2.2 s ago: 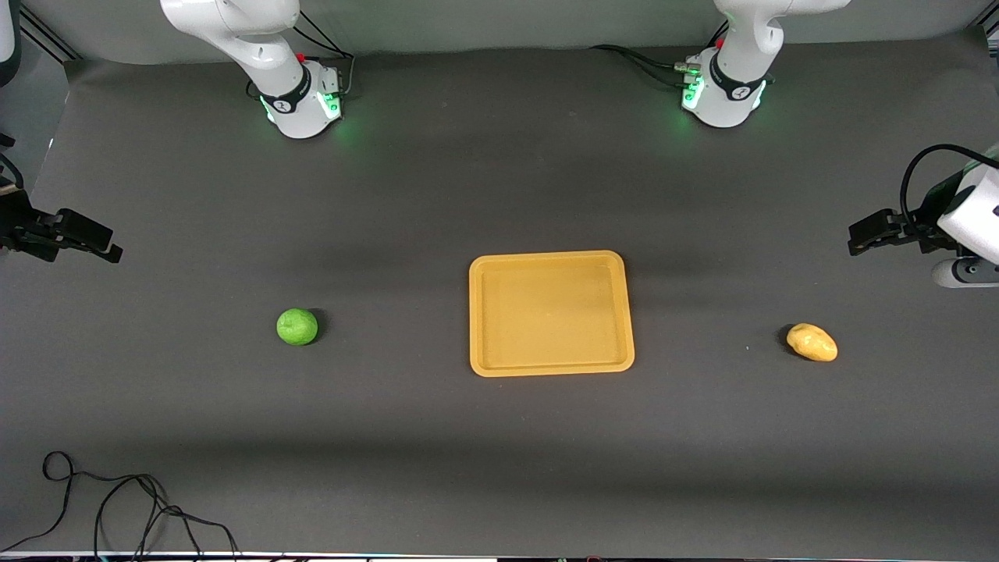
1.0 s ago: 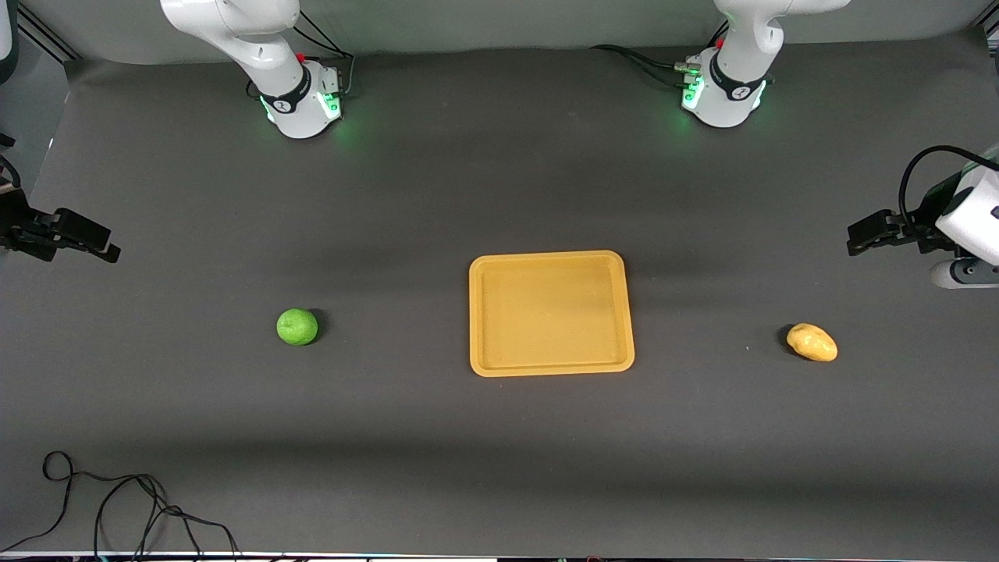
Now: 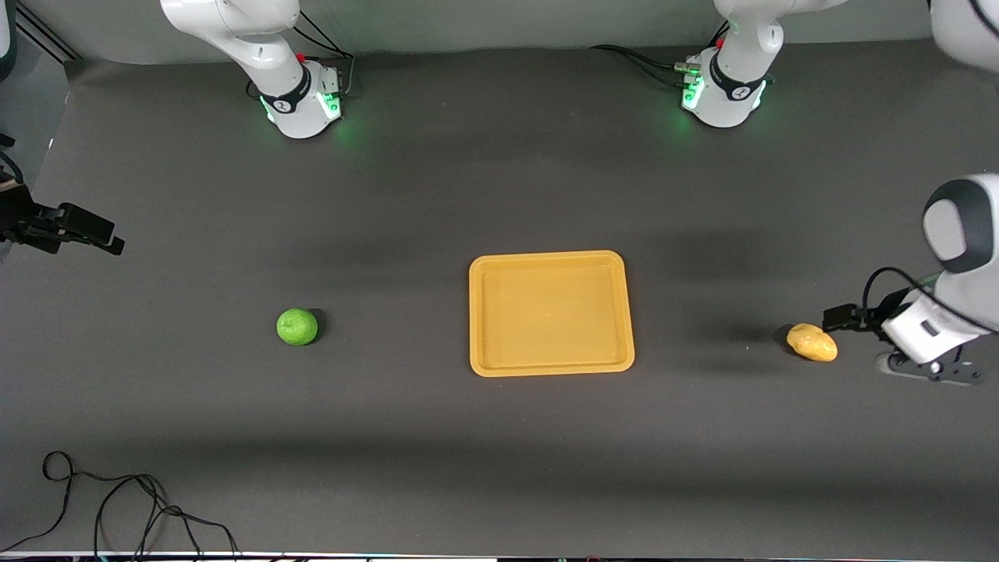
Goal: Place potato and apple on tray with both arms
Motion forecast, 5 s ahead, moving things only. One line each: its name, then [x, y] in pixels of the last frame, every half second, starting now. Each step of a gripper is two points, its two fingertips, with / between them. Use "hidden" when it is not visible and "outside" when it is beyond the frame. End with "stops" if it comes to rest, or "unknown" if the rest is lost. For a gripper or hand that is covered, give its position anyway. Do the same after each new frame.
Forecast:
yellow potato: [812, 342] [812, 342] [812, 342] [812, 342] [815, 347] [817, 347] [819, 347] [838, 333] [838, 318] [796, 298] [705, 276]
robot's left gripper: [827, 328]/[879, 335] [802, 355]/[849, 364] [813, 350]/[857, 362] [806, 344]/[849, 356] [795, 350]/[837, 361] [795, 351]/[836, 361] [799, 350]/[833, 359] [815, 336]/[851, 347] [821, 322]/[859, 333] [790, 303]/[831, 309] [679, 281]/[721, 278]

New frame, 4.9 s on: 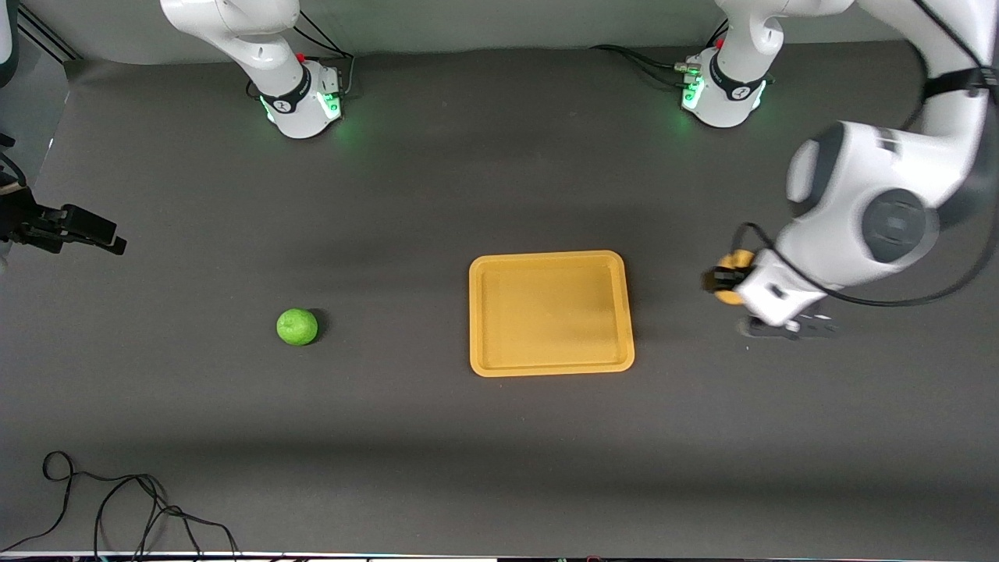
yellow potato: [735, 278] [630, 273] [590, 311] stops
robot's left gripper: [712, 287]/[754, 287] [611, 285]/[649, 278] [574, 321]/[607, 314] [572, 329]/[604, 323] [574, 326]/[606, 321] [572, 324]/[608, 319] [582, 322]/[623, 315] [702, 298]/[755, 293] [836, 271]/[895, 268] [886, 245]/[949, 241] [887, 245]/[950, 240]
robot's right gripper: [63, 247]/[121, 248] [62, 247]/[120, 249] [62, 247]/[120, 248] [62, 247]/[120, 248] [61, 247]/[119, 248] [60, 247]/[117, 249] [59, 246]/[117, 249] [59, 247]/[117, 248] [85, 256]/[139, 256] [194, 291]/[242, 293] [243, 320]/[284, 324]

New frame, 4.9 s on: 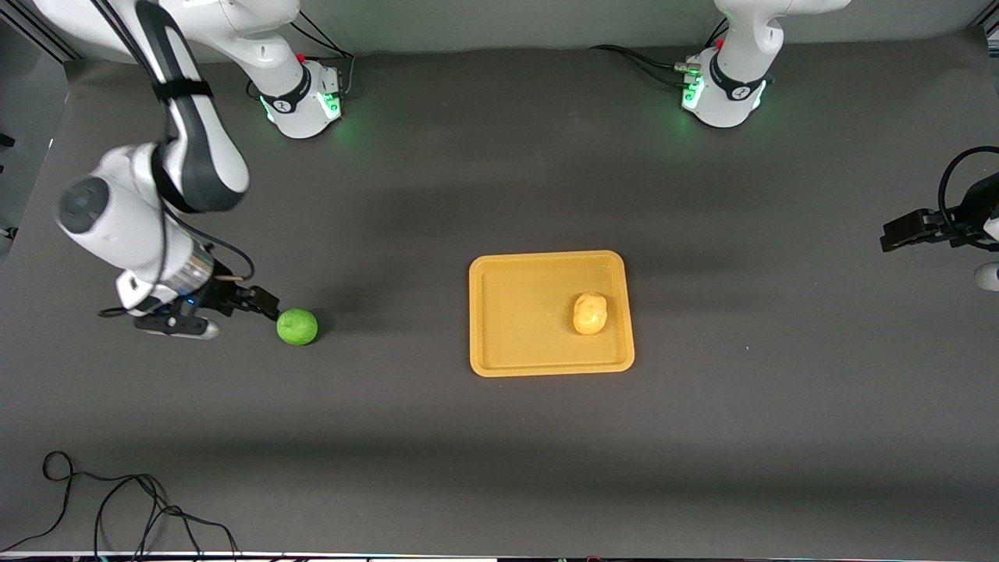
green apple: [297, 326] [297, 326] [296, 326] [271, 318] [246, 310] [278, 294] [452, 258] [531, 282] [527, 311] stops
robot's right gripper: [231, 311]/[273, 315] [270, 332]/[308, 336] [274, 330]/[312, 332] [278, 329]/[309, 329] [233, 319]/[268, 319] [244, 303]/[285, 302] [443, 252]/[483, 257] [509, 289]/[544, 297] [505, 310]/[537, 317] stops

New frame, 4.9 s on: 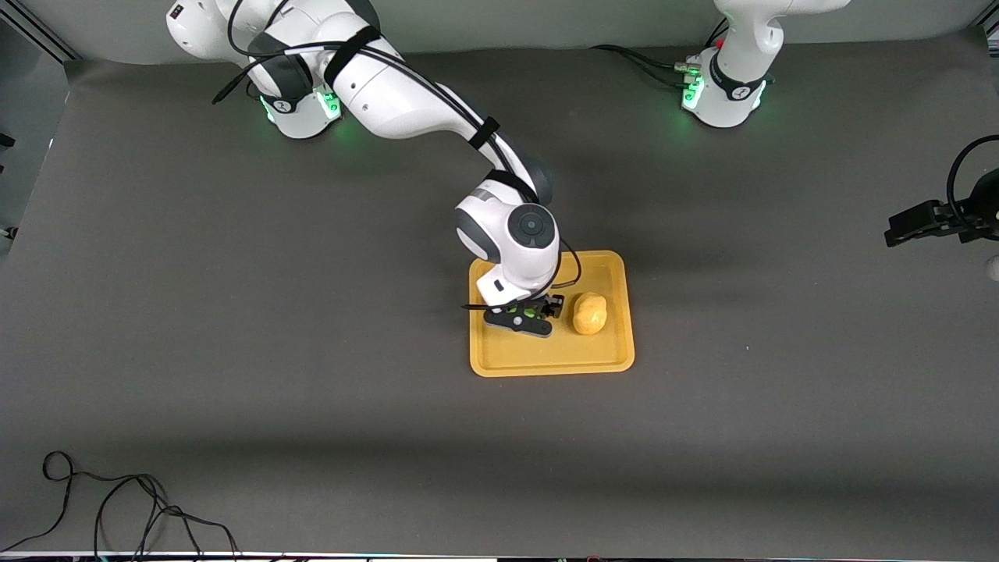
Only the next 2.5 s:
robot's right gripper: [508, 310]/[541, 318] [501, 296]/[545, 306] [385, 236]/[444, 246] [168, 238]/[230, 239] [75, 243]/[132, 247] [66, 237]/[123, 241]

